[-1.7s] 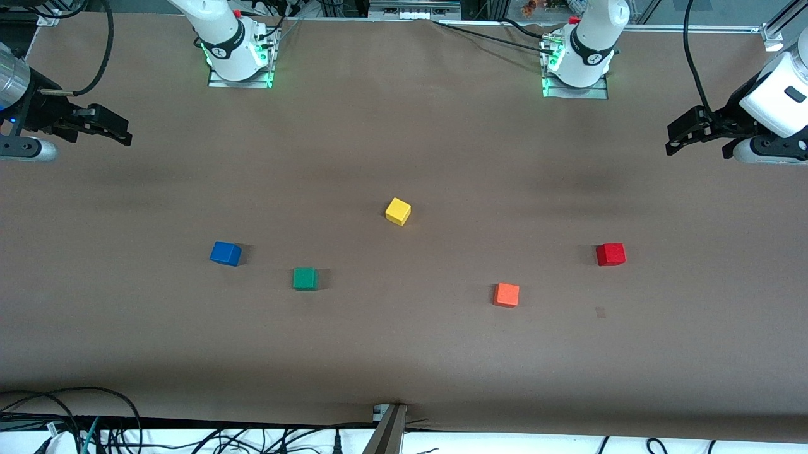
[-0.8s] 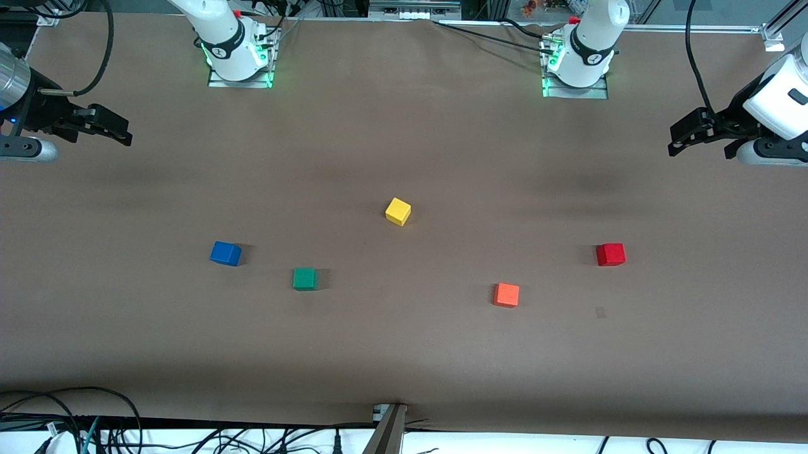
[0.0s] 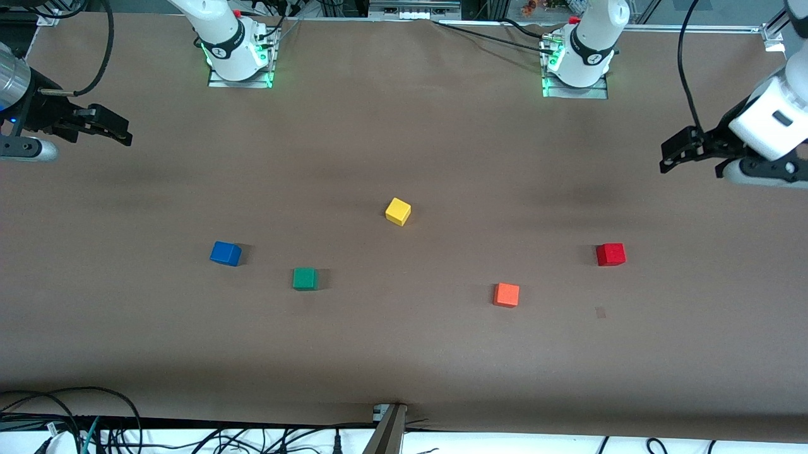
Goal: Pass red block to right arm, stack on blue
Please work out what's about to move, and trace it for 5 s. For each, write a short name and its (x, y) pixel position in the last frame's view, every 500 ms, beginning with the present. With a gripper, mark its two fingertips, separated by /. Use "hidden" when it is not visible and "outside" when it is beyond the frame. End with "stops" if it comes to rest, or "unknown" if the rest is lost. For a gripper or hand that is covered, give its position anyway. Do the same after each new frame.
red block: (611, 255) (611, 255) (611, 255) (611, 255) (611, 255) (611, 255) (616, 256) (631, 262) (636, 269) (627, 273) (585, 273)
robot's left gripper: (662, 169)/(713, 173) (640, 197)/(685, 200) (624, 233)/(663, 234) (609, 254)/(644, 254) (596, 258)/(629, 258) (598, 256)/(628, 256) (603, 254)/(623, 255) (624, 257)/(646, 262) (626, 262)/(649, 272) (626, 262)/(645, 279) (588, 260)/(601, 282)
robot's right gripper: (79, 138)/(128, 141) (79, 138)/(128, 141) (79, 138)/(128, 141) (79, 138)/(128, 141) (79, 138)/(128, 141) (79, 138)/(128, 141) (79, 138)/(128, 141) (79, 138)/(128, 141) (81, 138)/(130, 141) (139, 129)/(179, 127) (227, 153)/(252, 148)

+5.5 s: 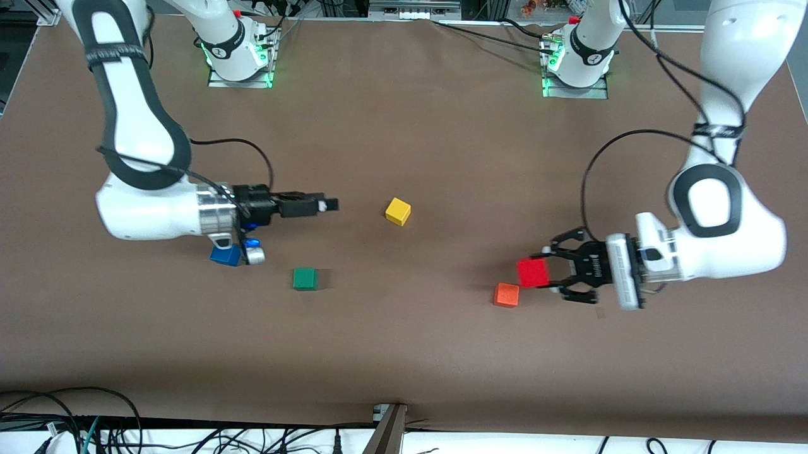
red block: (533, 272) (454, 253) (424, 232) (414, 228) (409, 228) (409, 228) (403, 226) (400, 227) (398, 229) (397, 232) (382, 235)
robot's left gripper: (531, 258)/(536, 284) (456, 238)/(455, 267) (425, 217)/(421, 245) (419, 214)/(415, 243) (414, 214)/(409, 243) (414, 215)/(409, 243) (409, 213)/(404, 242) (402, 214)/(398, 242) (402, 214)/(398, 243) (423, 215)/(419, 264) (466, 240)/(466, 290)
robot's right gripper: (323, 198)/(336, 203) (370, 213)/(377, 222) (390, 212)/(399, 219) (389, 201)/(397, 206) (378, 210)/(379, 218) (382, 221)/(382, 231) (402, 222)/(403, 232) (413, 223)/(415, 228) (413, 224)/(415, 228) (408, 229)/(409, 234) (400, 227)/(407, 228)

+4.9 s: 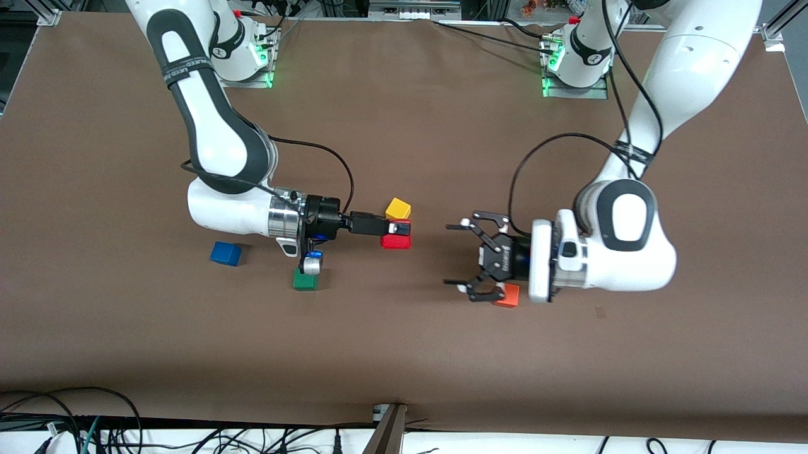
red block: (395, 235) (345, 237) (295, 239) (251, 241) (237, 244) (223, 247) (214, 248) stops
robot's left gripper: (447, 230)/(445, 279) (519, 253)/(520, 304) (618, 249)/(620, 297) (729, 228)/(759, 275) (758, 204)/outside (754, 198)/outside (719, 187)/(773, 208) (679, 160)/(733, 176) (667, 151)/(722, 157) (676, 150)/(731, 157) (674, 151)/(730, 159)
robot's right gripper: (404, 227)/(409, 230) (370, 231)/(384, 229) (314, 228)/(335, 224) (230, 239)/(252, 237) (209, 253)/(230, 252) (200, 252)/(221, 252) (206, 245)/(226, 245) (205, 247)/(225, 247) (207, 246)/(227, 246) (202, 246)/(230, 246) (196, 243)/(230, 242)

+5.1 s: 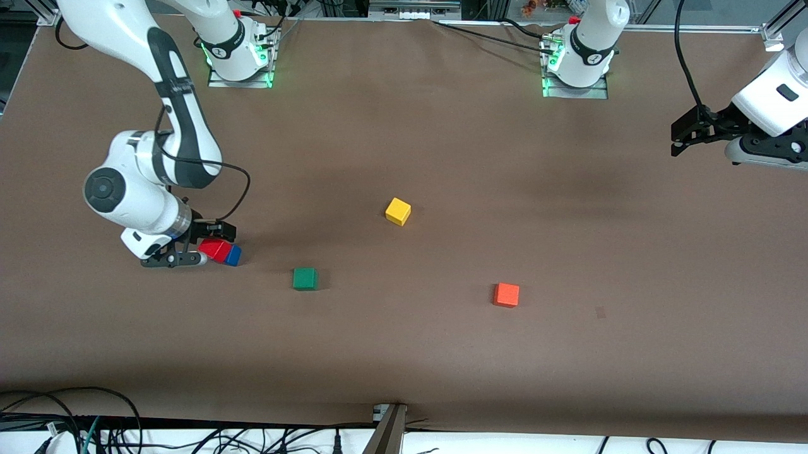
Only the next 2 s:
robot's right gripper: (194, 239)/(229, 238) (146, 216)/(187, 210) (104, 179)/(153, 172) (55, 155)/(110, 150) (44, 145)/(95, 142)

